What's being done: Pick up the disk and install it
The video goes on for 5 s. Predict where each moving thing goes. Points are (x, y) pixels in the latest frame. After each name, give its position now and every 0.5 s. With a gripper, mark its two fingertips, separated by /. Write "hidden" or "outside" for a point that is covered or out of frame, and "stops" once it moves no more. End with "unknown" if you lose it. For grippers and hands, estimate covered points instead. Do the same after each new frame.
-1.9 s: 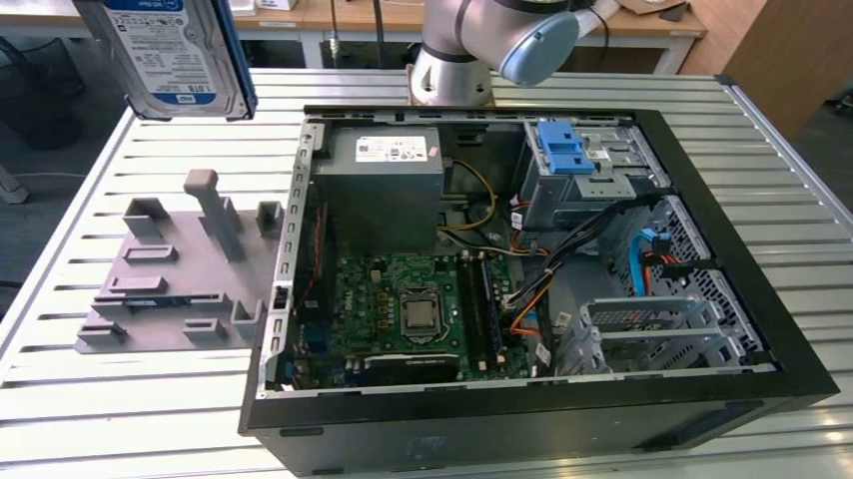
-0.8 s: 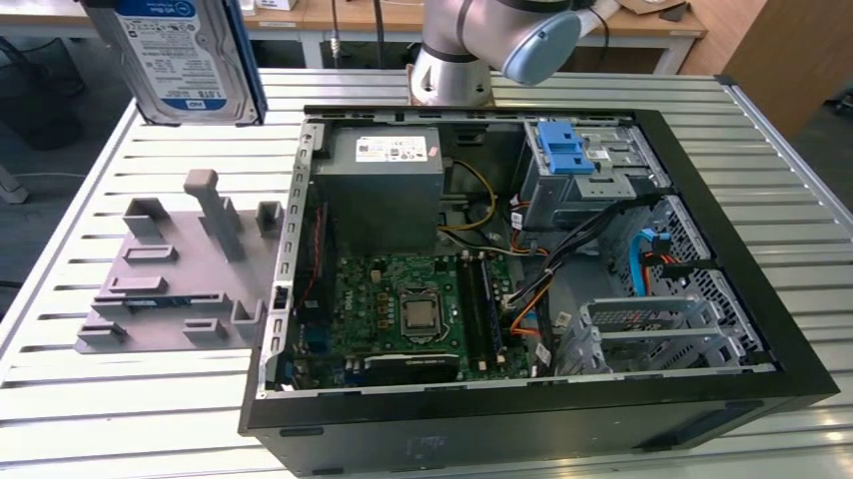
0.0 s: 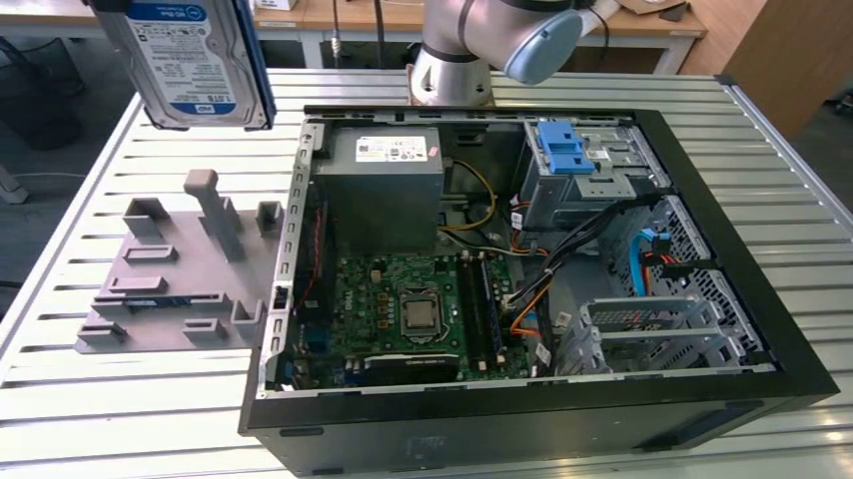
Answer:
hard drive in blue caddy: (192, 47) (199, 48) (205, 51) (212, 54) (218, 56) (224, 58) (231, 61) (237, 63) (244, 65) (252, 67) (259, 68)
gripper: outside/(121, 11) outside/(127, 14) outside/(134, 16) (153, 0)/(141, 19) (159, 3)/(148, 21) (166, 5)/(154, 24) (173, 7)/(161, 26) (180, 9)/(169, 28) (188, 11)/(177, 30) (196, 12)/(186, 32) (204, 14)/(194, 33)

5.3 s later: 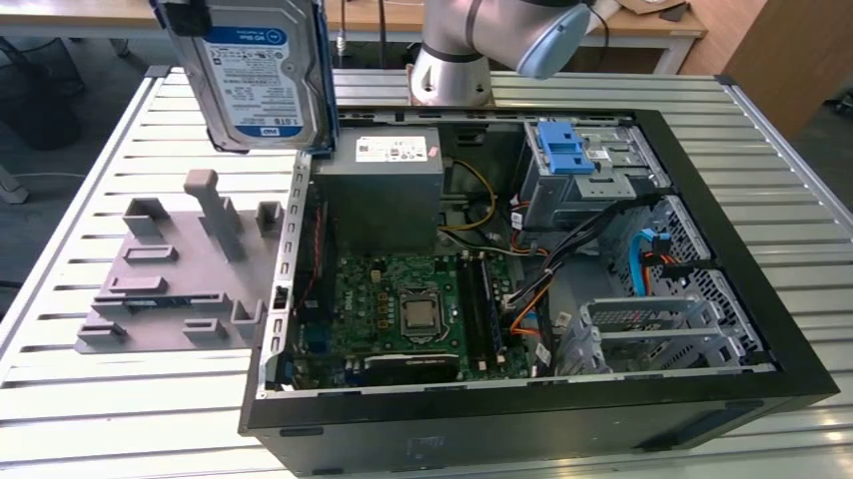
hard drive in blue caddy: (264, 69) (271, 71) (279, 72) (286, 73) (293, 75) (301, 76) (310, 77) (317, 78) (324, 80) (333, 81) (341, 82)
gripper: (208, 15)/(199, 34) (216, 16)/(207, 36) (224, 17)/(216, 37) (232, 19)/(224, 39) (241, 20)/(233, 40) (249, 21)/(242, 42) (258, 23)/(251, 43) (267, 24)/(260, 45) (275, 26)/(269, 46) (284, 27)/(279, 48) (294, 28)/(289, 49)

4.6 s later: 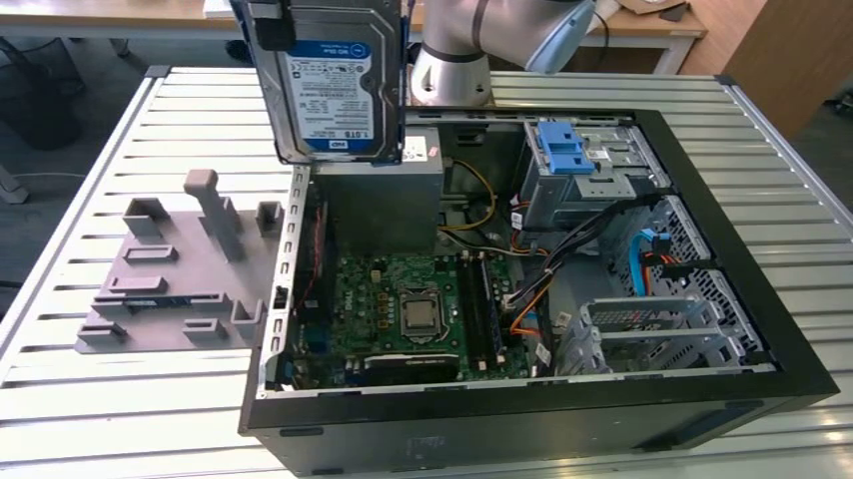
hard drive in blue caddy: (335, 81) (343, 82) (352, 83) (361, 84) (370, 86) (380, 87) (389, 88) (399, 90) (409, 91) (419, 93) (429, 94)
gripper: (286, 27)/(281, 48) (296, 29)/(291, 50) (305, 30)/(300, 51) (315, 31)/(311, 52) (325, 33)/(321, 54) (335, 34)/(332, 55) (345, 36)/(342, 57) (355, 37)/(353, 58) (365, 38)/(364, 60) (376, 40)/(375, 61) (387, 41)/(387, 63)

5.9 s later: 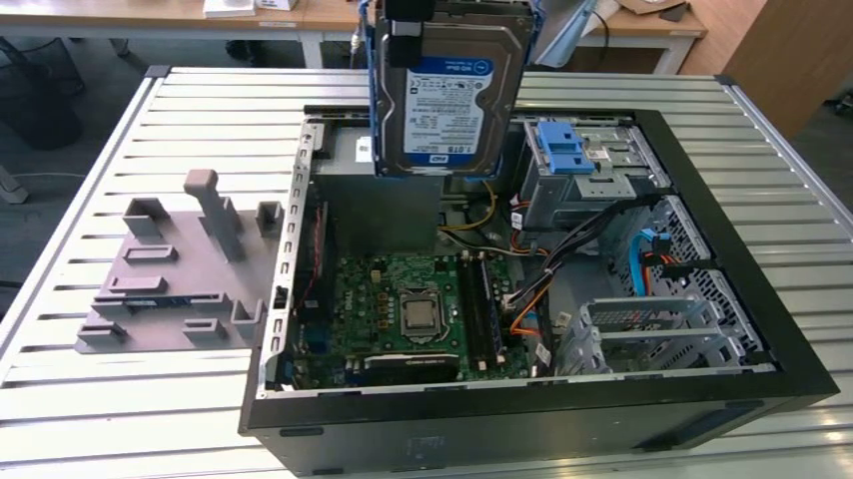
hard drive in blue caddy: (448, 96) (458, 96) (468, 97) (469, 98) (469, 98) (470, 98) (471, 100) (472, 102) (473, 105) (474, 108) (475, 112)
gripper: (405, 43)/(406, 64) (415, 44)/(417, 66) (425, 45)/(427, 67) (426, 45)/(428, 67) (426, 45)/(428, 67) (427, 45)/(429, 67) (427, 45)/(429, 67) (428, 46)/(429, 68) (428, 52)/(430, 74) (429, 56)/(431, 79) (432, 59)/(433, 82)

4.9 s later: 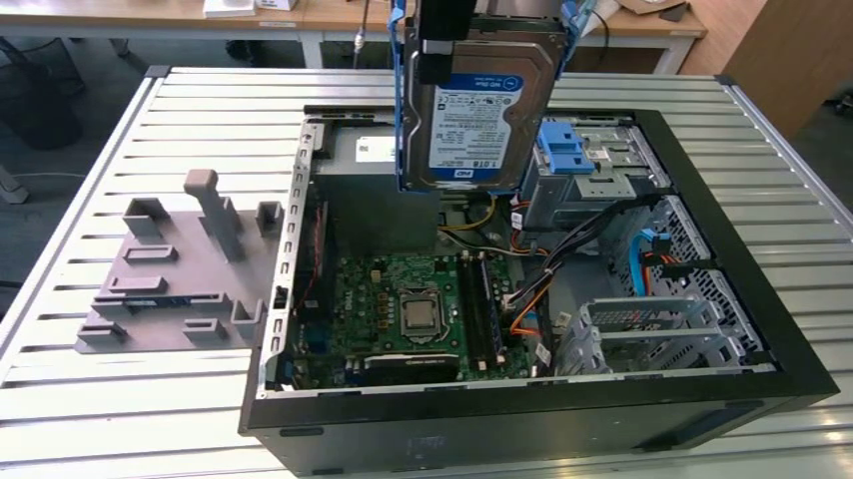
hard drive in blue caddy: (475, 110) (476, 119) (477, 128) (478, 137) (486, 141) (496, 144) (506, 147) (515, 150) (520, 157) (524, 164) (528, 170)
gripper: (432, 58)/(434, 81) (432, 67)/(434, 90) (432, 75)/(434, 99) (434, 83)/(436, 108) (435, 90)/(437, 117) (440, 93)/(443, 119) (461, 94)/(465, 120) (472, 95)/(477, 121) (474, 99)/(478, 126) (476, 108)/(480, 136) (479, 116)/(484, 145)

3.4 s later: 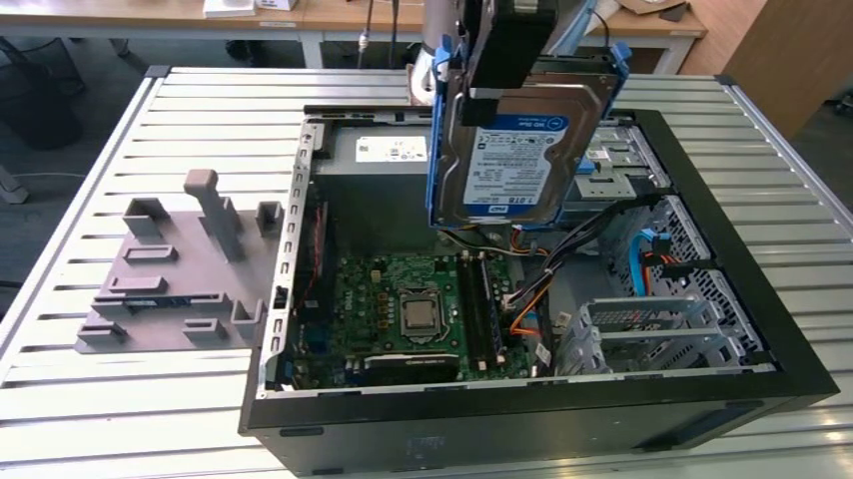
hard drive in blue caddy: (514, 149) (519, 156) (523, 162) (527, 169) (532, 176) (541, 182) (550, 187) (559, 193) (567, 198) (578, 200) (585, 204)
gripper: (472, 95)/(476, 121) (473, 98)/(478, 124) (475, 106)/(480, 134) (478, 115)/(483, 144) (489, 119)/(494, 147) (507, 120)/(513, 149) (516, 123)/(523, 152) (518, 132)/(526, 162) (522, 139)/(530, 169) (535, 140)/(544, 171) (543, 145)/(552, 175)

